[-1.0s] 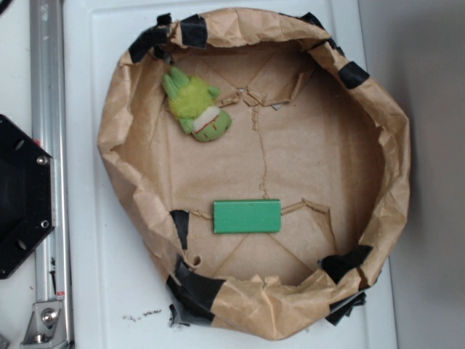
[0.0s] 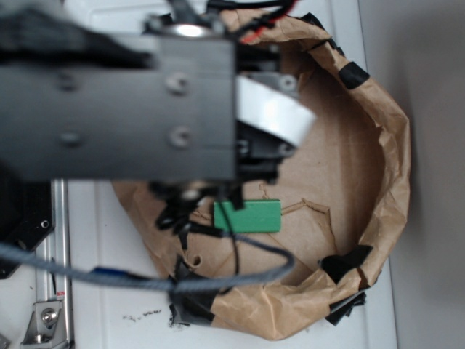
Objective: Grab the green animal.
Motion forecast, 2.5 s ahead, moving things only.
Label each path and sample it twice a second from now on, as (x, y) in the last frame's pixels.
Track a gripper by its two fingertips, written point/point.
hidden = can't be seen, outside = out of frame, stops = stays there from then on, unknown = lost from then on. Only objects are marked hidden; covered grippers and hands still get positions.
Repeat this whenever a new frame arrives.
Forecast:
robot's right gripper: (201, 60)/(186, 148) (237, 81)/(206, 139) (245, 71)/(212, 119) (234, 69)/(207, 105) (259, 65)/(232, 110) (321, 90)/(296, 146)

